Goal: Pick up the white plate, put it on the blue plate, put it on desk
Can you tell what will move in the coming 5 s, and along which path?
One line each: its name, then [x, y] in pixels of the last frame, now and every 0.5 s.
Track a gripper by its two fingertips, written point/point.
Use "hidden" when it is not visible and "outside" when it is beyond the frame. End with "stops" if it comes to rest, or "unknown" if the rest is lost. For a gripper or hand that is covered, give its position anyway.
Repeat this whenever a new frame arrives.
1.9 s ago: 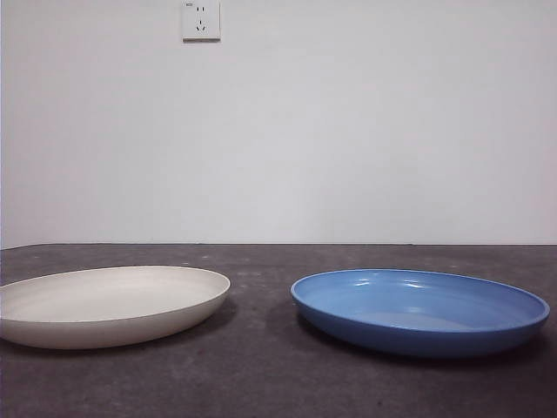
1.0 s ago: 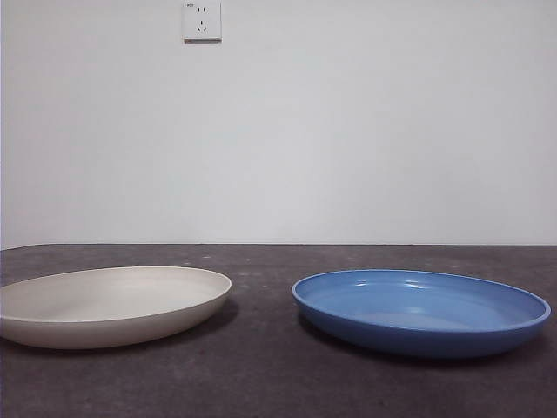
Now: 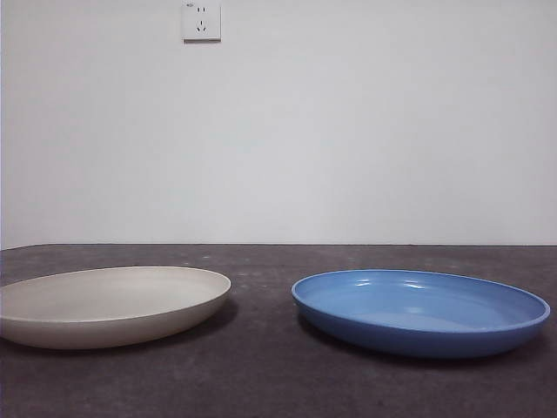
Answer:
white plate: [108, 307] [108, 307] [108, 307] [108, 307] [108, 307] [108, 307] [108, 307] [108, 307] [113, 307] [119, 278] [191, 209]
left gripper: outside outside outside [67, 161]/[0, 213] [67, 202]/[0, 254] [75, 245]/[0, 296] [62, 262]/[7, 292] [50, 274]/[14, 293] [37, 290]/[20, 299] [30, 275]/[16, 288] [100, 215]/[94, 229]

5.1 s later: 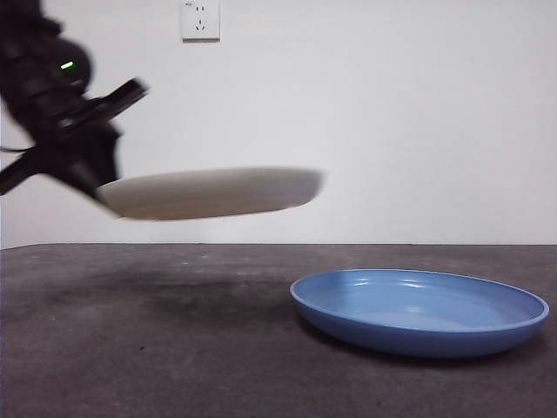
white plate: [210, 193] [351, 174] [431, 262] [421, 294] [422, 295] [397, 289] [391, 287] [393, 294] stops
blue plate: [419, 313] [419, 313] [419, 313] [419, 313] [419, 313] [400, 312] stops
left gripper: [119, 200]/[115, 214] [246, 187]/[246, 205] [315, 255]/[310, 270] [307, 274]/[297, 284] [319, 279]/[296, 280] [350, 228]/[285, 250] [358, 159]/[284, 203] [352, 126]/[268, 179] outside outside outside

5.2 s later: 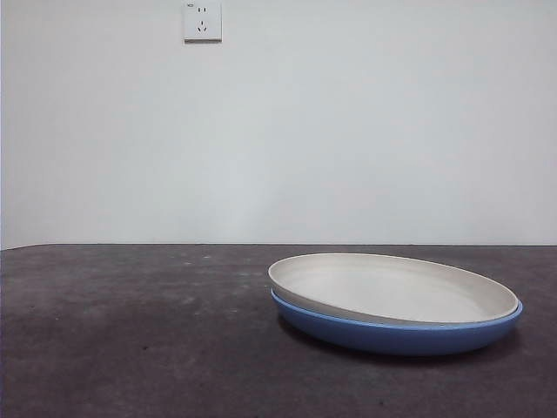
white plate: [393, 294] [393, 294] [393, 294] [393, 294] [393, 294] [392, 294] [387, 292] [378, 283] [328, 255] [284, 262] [271, 285]
blue plate: [396, 312] [396, 312] [396, 312] [396, 312] [396, 312] [395, 312] [391, 311] [382, 300] [332, 272] [286, 279] [274, 301]
right gripper: outside [477, 36]/[555, 91] [439, 180]/[522, 234] [432, 234]/[512, 285] [422, 251]/[503, 300] [431, 270]/[502, 310] [469, 302]/[491, 304] [464, 292]/[479, 292] [415, 261]/[431, 260] [375, 269]/[391, 267] [365, 294]/[382, 292]

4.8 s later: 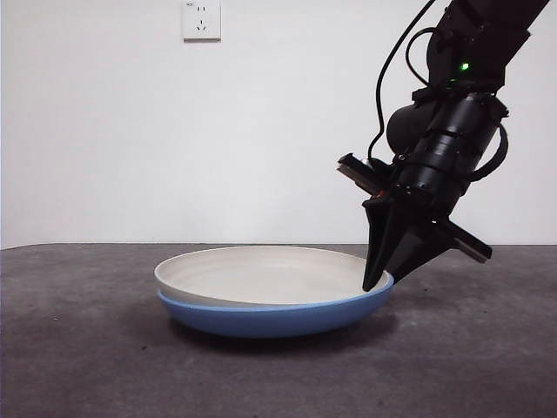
blue plate: [275, 298] [272, 307] stops
right gripper: [366, 291]/[382, 288] [361, 299]/[381, 299] [348, 290]/[392, 315] [369, 190]/[453, 230] [466, 0]/[544, 48] outside outside outside outside outside outside

